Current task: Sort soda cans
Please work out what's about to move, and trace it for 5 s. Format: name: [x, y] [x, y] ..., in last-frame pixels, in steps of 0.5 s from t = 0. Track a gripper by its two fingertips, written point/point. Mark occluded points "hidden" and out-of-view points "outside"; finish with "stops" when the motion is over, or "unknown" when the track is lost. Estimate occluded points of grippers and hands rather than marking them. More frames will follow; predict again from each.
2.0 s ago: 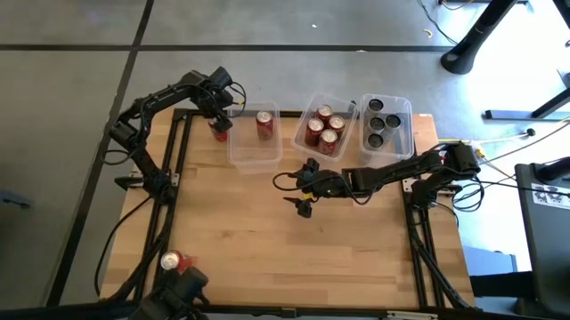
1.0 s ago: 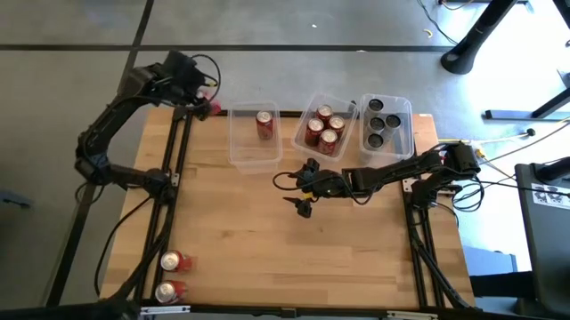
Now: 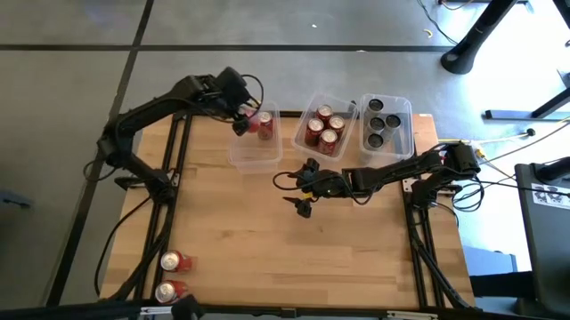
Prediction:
red soda can: [248, 119] [248, 129] stops
robot's left gripper: [237, 109]/[246, 122] [239, 119]/[248, 131] [240, 122]/[249, 134] [241, 119]/[249, 131] [239, 117]/[249, 132] [235, 110]/[245, 127] [229, 142]/[236, 163] [222, 178]/[228, 200] [214, 207]/[219, 231] [180, 233]/[193, 252] [164, 246]/[180, 263]
robot's right gripper: [283, 196]/[288, 176] [282, 197]/[287, 177] [281, 198]/[287, 179] [281, 200]/[286, 180] [282, 201]/[286, 181] [282, 202]/[286, 182] [282, 202]/[286, 182] [282, 202]/[286, 182] [281, 207]/[284, 186] [284, 232]/[285, 210] [288, 244]/[289, 221]

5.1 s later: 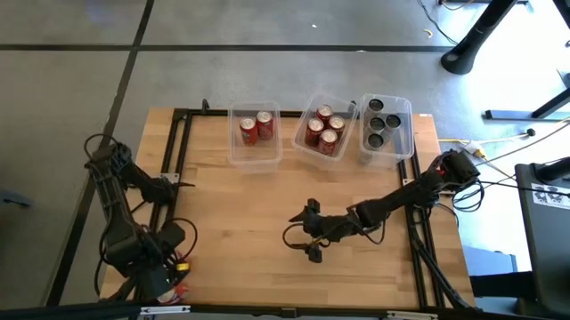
red soda can: hidden [176, 261] [176, 261] [177, 262] [177, 263] [188, 256] [218, 213] [248, 153] [262, 128] [264, 136] [264, 142]
robot's left gripper: [161, 248]/[179, 265] [158, 254]/[176, 271] [163, 254]/[180, 270] [168, 255]/[184, 271] [170, 254]/[182, 267] [181, 241]/[192, 256] [211, 206]/[221, 222] [238, 158]/[249, 173] [251, 116]/[263, 129] [256, 123]/[265, 137] [256, 131]/[264, 144]
robot's right gripper: [288, 244]/[289, 221] [288, 244]/[289, 221] [288, 243]/[289, 221] [288, 243]/[289, 221] [288, 243]/[289, 221] [288, 243]/[289, 221] [288, 243]/[289, 221] [287, 240]/[289, 218] [284, 236]/[288, 214] stops

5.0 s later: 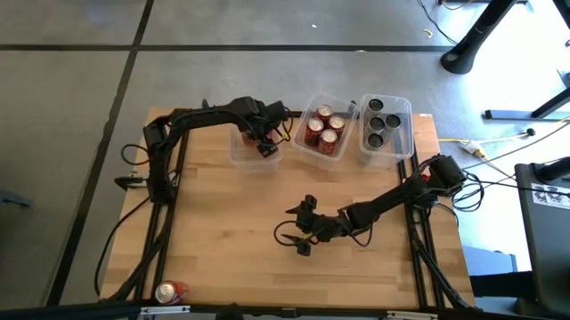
robot's left gripper: [256, 131]/[264, 144] [258, 134]/[266, 148] [260, 131]/[269, 146] [256, 124]/[266, 141] [252, 143]/[259, 164] [253, 156]/[261, 177] [253, 173]/[258, 199] [232, 208]/[236, 234] [199, 242]/[209, 265] [173, 269]/[188, 291] [150, 284]/[168, 303]

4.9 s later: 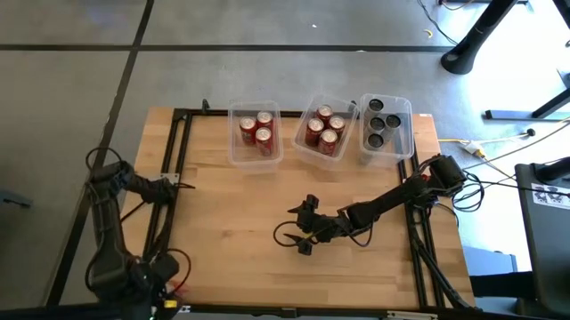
red soda can: [171, 292] [171, 292] [171, 292] [171, 292] [171, 292] [172, 292] [172, 293] [173, 293] [183, 278] [218, 236] [240, 183]
robot's left gripper: [154, 282]/[172, 302] [152, 278]/[170, 298] [159, 277]/[172, 300] [162, 280]/[175, 303] [162, 281]/[174, 304] [164, 281]/[174, 305] [164, 282]/[173, 304] [166, 282]/[174, 301] [176, 268]/[184, 287] [211, 225]/[219, 244] [236, 180]/[244, 198]

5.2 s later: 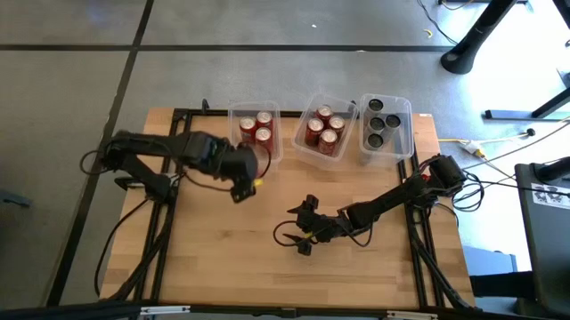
red soda can: [248, 131] hidden hidden hidden hidden hidden hidden [248, 128] [248, 125] [247, 121] [247, 118]
red soda can: [264, 142] [264, 142] [264, 142] [265, 142] [265, 141] [265, 141] [265, 141] [265, 141] [264, 138] [263, 133] [263, 131]
red soda can: [247, 162] [247, 136] [248, 135] [248, 140] [248, 142] [247, 144] [247, 145] [247, 145] [246, 141] [246, 136] [245, 133]
clear plastic bin: [255, 137] [255, 137] [255, 137] [255, 137] [255, 137] [255, 137] [255, 137] [255, 137] [254, 133] [254, 129] [254, 125]
robot's left gripper: [240, 164]/[248, 181] [232, 126]/[244, 141] [232, 128]/[243, 142] [237, 133]/[247, 146] [242, 134]/[252, 146] [244, 131]/[256, 144] [244, 127]/[255, 142] [259, 169]/[260, 182] [259, 174]/[259, 175] [255, 157]/[255, 157] [257, 163]/[257, 163]

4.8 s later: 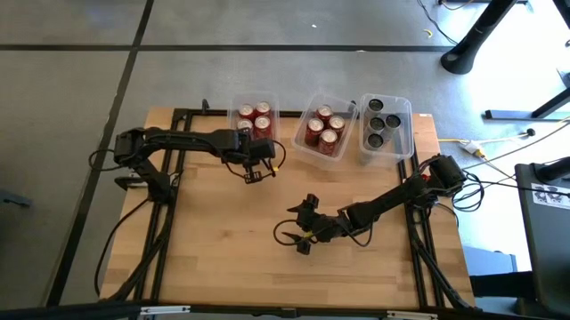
clear plastic bin: [324, 130] [324, 130] [324, 130] [324, 130] [324, 130] [322, 130] [312, 128] [304, 127] stops
red soda can: [313, 132] [313, 132] [313, 132] [313, 132] [313, 132] [311, 132] [299, 133] [293, 132] stops
red soda can: [323, 118] [323, 118] [323, 118] [323, 118] [323, 118] [320, 118] [304, 118] [293, 116] stops
red soda can: [335, 129] [335, 129] [335, 129] [335, 129] [335, 129] [332, 128] [319, 126] [311, 124] stops
red soda can: [328, 143] [328, 143] [328, 143] [328, 143] hidden hidden hidden hidden hidden hidden [306, 138]
robot's left gripper: [254, 154]/[255, 154] [251, 181]/[251, 181] [227, 180]/[227, 181] stops
robot's right gripper: [282, 232]/[287, 211] [282, 236]/[286, 215] [295, 201]/[303, 179] [309, 166]/[318, 148] [312, 156]/[316, 148] [313, 156]/[313, 155] [308, 156]/[308, 155] [303, 154]/[303, 153] [299, 154]/[300, 152] [305, 156]/[306, 146] [352, 158]/[357, 147]

